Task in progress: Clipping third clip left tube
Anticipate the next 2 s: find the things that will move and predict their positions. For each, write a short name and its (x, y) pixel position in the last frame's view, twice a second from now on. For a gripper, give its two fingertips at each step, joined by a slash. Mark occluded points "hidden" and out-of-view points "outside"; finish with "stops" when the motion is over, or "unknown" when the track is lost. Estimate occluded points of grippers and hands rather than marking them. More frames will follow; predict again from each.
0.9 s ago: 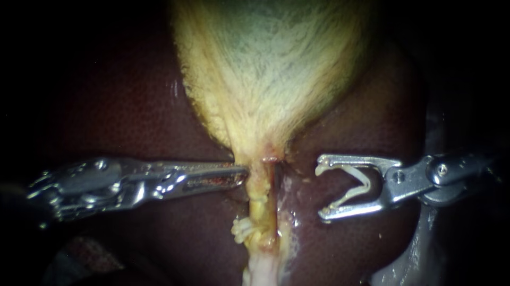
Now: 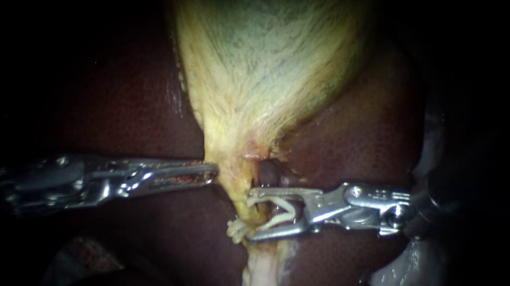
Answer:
white surgical clip: (273, 211) (257, 216) (241, 221) (236, 212) (240, 202)
left gripper: (218, 168)/(216, 177) (220, 172)/(219, 181) (224, 173)/(222, 182) stops
right gripper: (249, 193)/(246, 238) (236, 198)/(233, 242) (220, 204)/(218, 247) (214, 196)/(211, 231) (216, 193)/(215, 214)

